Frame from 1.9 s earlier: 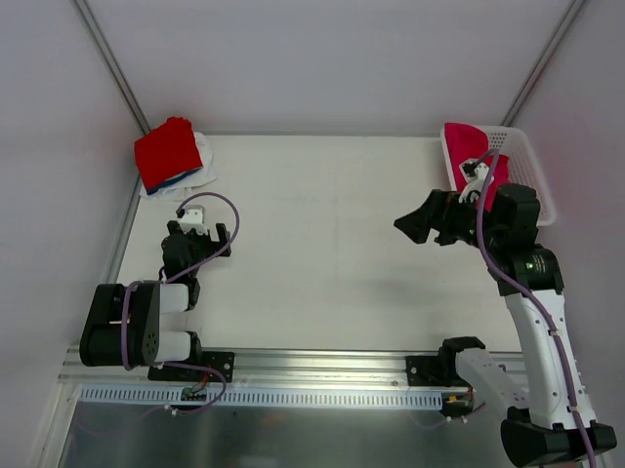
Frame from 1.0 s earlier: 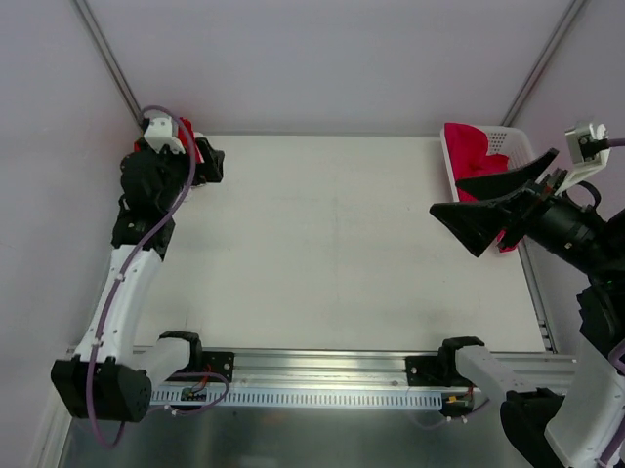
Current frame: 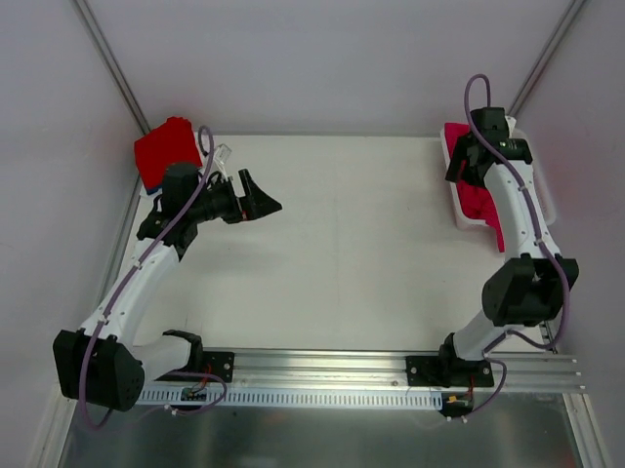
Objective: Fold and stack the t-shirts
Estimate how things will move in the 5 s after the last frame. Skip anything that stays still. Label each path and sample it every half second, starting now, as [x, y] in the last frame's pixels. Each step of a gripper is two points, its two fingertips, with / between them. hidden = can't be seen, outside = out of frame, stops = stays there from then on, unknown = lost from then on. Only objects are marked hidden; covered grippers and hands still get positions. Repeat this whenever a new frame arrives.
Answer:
crimson t-shirt: [482, 181] [482, 181] [479, 181] [477, 180] [471, 179] [448, 176] [361, 236] [319, 285] [338, 299] [348, 301] [347, 302]
robot's left gripper: [259, 208]/[281, 204] [248, 208]/[273, 206] [249, 210]/[274, 208] [249, 210]/[274, 208] [249, 210]/[274, 208] [249, 210]/[274, 208] [249, 211]/[274, 209] [250, 210]/[275, 211] [255, 229]/[284, 235] [301, 313]/[327, 339] [310, 334]/[339, 357]
robot's right gripper: [461, 182]/[498, 190] [508, 215]/[543, 228] [479, 218]/[511, 233] [470, 220]/[502, 233] [493, 225]/[493, 225] [437, 157]/[437, 157] [343, 177]/[343, 176] [361, 199]/[361, 199] [395, 219]/[395, 219] [399, 224]/[400, 224] [402, 233]/[402, 233]

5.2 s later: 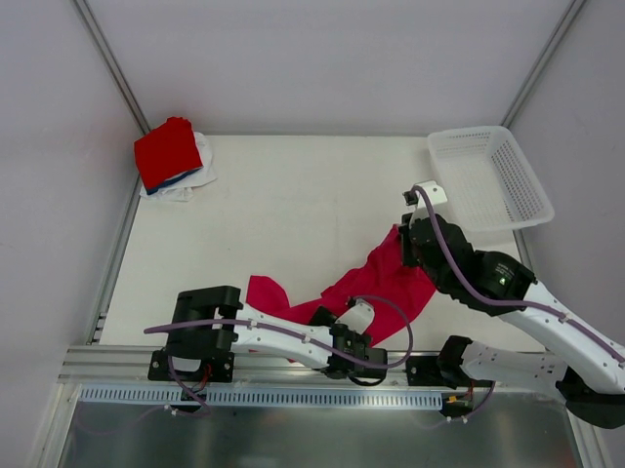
crimson t-shirt: [347, 302] [347, 302] [347, 302] [347, 302] [347, 302] [346, 302] [346, 302] [344, 301] [334, 287] [324, 273] [316, 261]
robot's left gripper: [308, 332]/[338, 351] [293, 330]/[319, 341] [314, 344]/[342, 356] [307, 346]/[331, 355] [299, 344]/[318, 352] [301, 344]/[312, 348] [301, 343]/[302, 343] [316, 311]/[317, 312] [275, 249]/[277, 250] [199, 220]/[200, 221] [107, 212]/[107, 213]
robot's right gripper: [403, 234]/[403, 234] [402, 237]/[403, 237] [400, 237]/[400, 237] [399, 240]/[400, 240] [398, 243]/[398, 243] [396, 245]/[397, 245] [394, 249]/[394, 249] [396, 244]/[396, 244] [423, 208]/[423, 208] [476, 225]/[476, 224] [508, 201]/[509, 200]

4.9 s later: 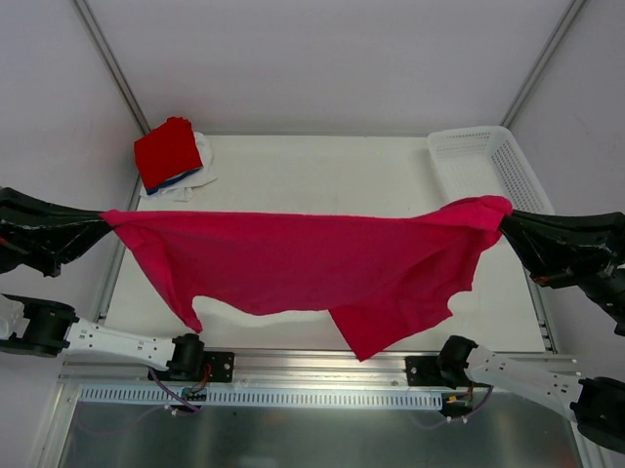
crimson t-shirt: [316, 262] [314, 258] [313, 247] [267, 243] [279, 227] [293, 210] [301, 213] [312, 261] [334, 329] [336, 332] [327, 291]
robot's left gripper: [117, 217]/[117, 218] [143, 204]/[144, 205] [178, 186]/[179, 187] [149, 180]/[150, 181] [309, 220]/[310, 223] [213, 99]/[214, 100] [192, 164]/[193, 164] [169, 193]/[170, 193] [114, 271]/[115, 272] [183, 219]/[184, 219] [210, 206]/[211, 206]
robot's right gripper: [498, 207]/[498, 207] [488, 191]/[489, 191] [397, 159]/[397, 159] [386, 176]/[386, 175] [412, 193]/[412, 193] [402, 200]/[403, 200] [416, 206]/[416, 206] [462, 206]/[462, 206] [565, 360]/[565, 359] [484, 205]/[485, 205] [426, 208]/[426, 208]

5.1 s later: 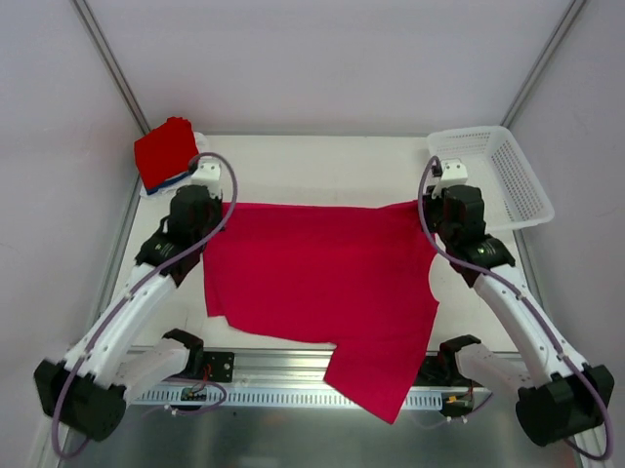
crimson t-shirt: [326, 286] [324, 275] [323, 267] [322, 259] [321, 257] [321, 257] [321, 257] [321, 257] [322, 258] [318, 258] [315, 257]
robot's left gripper: [212, 206]/[213, 206] [218, 183]/[219, 183] [226, 165]/[227, 165] [192, 153]/[223, 152] [185, 143]/[220, 138] [231, 174]/[260, 175] [252, 173]/[255, 172] [244, 175]/[247, 175] [233, 185]/[237, 185] [202, 188]/[220, 190] [189, 148]/[225, 147]
robot's right gripper: [425, 206]/[425, 206] [409, 194]/[409, 194] [402, 173]/[402, 173] [398, 143]/[428, 138] [385, 169]/[419, 167] [376, 201]/[377, 200] [383, 232]/[383, 232] [412, 237]/[412, 237] [431, 251]/[431, 251] [434, 255]/[437, 255] [409, 250]/[441, 254]

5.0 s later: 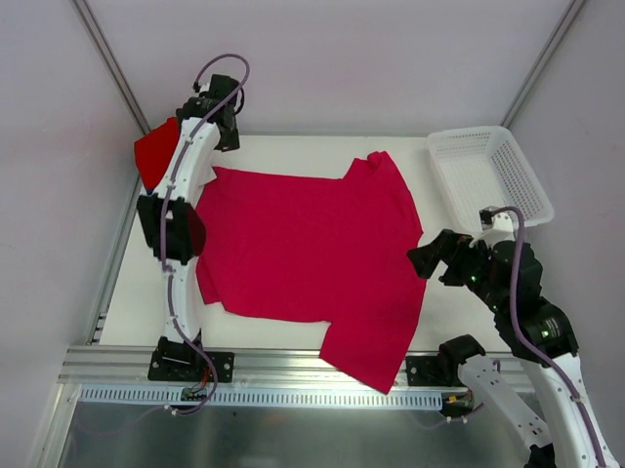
robot's left gripper: [188, 152]/[222, 150] [198, 245]/[235, 241] [204, 302]/[234, 286] [200, 310]/[215, 294] [195, 320]/[208, 304] [198, 310]/[209, 296] [197, 307]/[208, 294] [197, 305]/[208, 292] [200, 307]/[210, 295] [205, 299]/[206, 298] [203, 307]/[204, 307]
robot's right gripper: [410, 251]/[442, 254] [397, 247]/[428, 252] [394, 253]/[425, 258] [389, 252]/[420, 255] [382, 252]/[412, 255] [379, 251]/[409, 253] stops

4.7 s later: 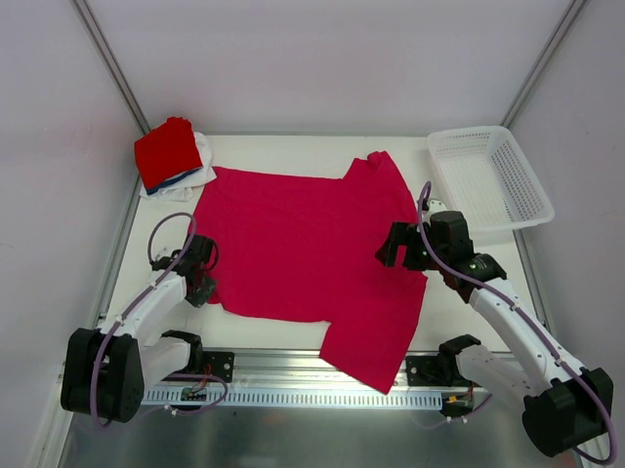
robot's left gripper: [205, 299]/[206, 298] [198, 311]/[199, 311] [160, 316]/[180, 294] [167, 289]/[193, 260] [193, 303]/[221, 279] [199, 300]/[227, 277] stops
robot's right gripper: [377, 254]/[406, 256] [379, 257]/[408, 259] [375, 256]/[404, 258] [381, 258]/[411, 262] [394, 302]/[424, 316] [376, 317]/[406, 330] [390, 320]/[425, 331] [377, 350]/[413, 356] [377, 350]/[413, 355] [374, 334]/[409, 337] [374, 331]/[404, 335]

